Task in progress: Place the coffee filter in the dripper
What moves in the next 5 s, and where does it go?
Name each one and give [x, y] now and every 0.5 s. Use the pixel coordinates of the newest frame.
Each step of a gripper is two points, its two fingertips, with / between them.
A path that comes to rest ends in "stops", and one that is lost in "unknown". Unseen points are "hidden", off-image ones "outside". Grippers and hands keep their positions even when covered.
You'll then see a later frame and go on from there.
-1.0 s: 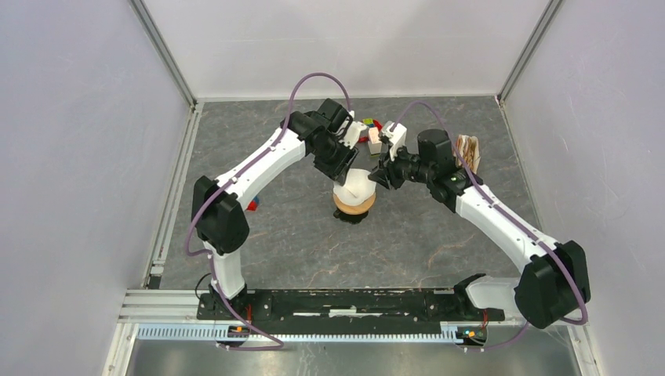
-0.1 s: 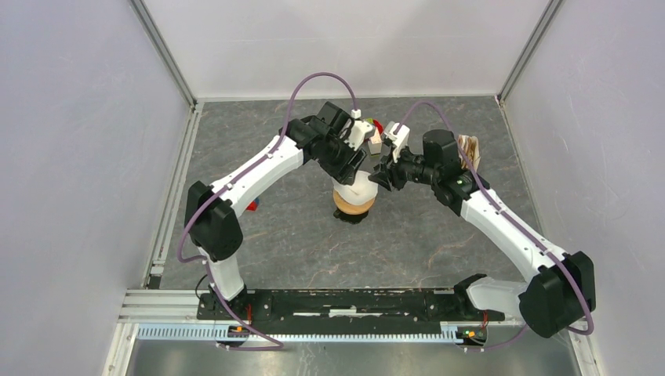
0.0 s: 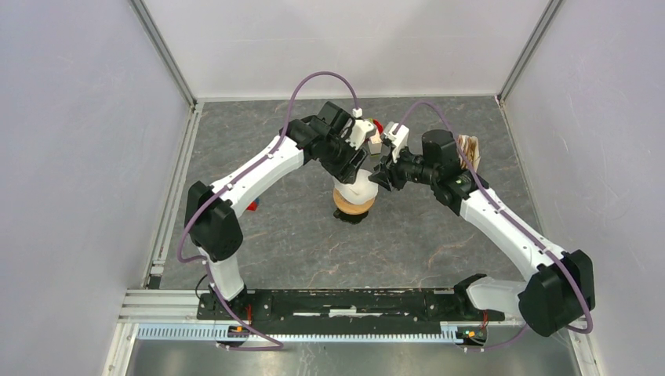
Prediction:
robot's left gripper: [342, 170]/[354, 181] [340, 180]/[351, 191] [340, 177]/[351, 188] [339, 180]/[350, 191] [338, 172]/[353, 188] [336, 169]/[352, 186] [333, 160]/[352, 181] [324, 145]/[345, 167] [283, 133]/[309, 143] [264, 134]/[292, 144] [255, 134]/[285, 144]
robot's right gripper: [369, 177]/[374, 169] [369, 182]/[374, 175] [369, 185]/[374, 179] [369, 185]/[374, 178] [369, 185]/[374, 178] [370, 183]/[375, 176] [369, 180]/[374, 172] [369, 168]/[378, 155] [385, 152]/[409, 132] [410, 137]/[439, 121] [416, 141]/[445, 123]

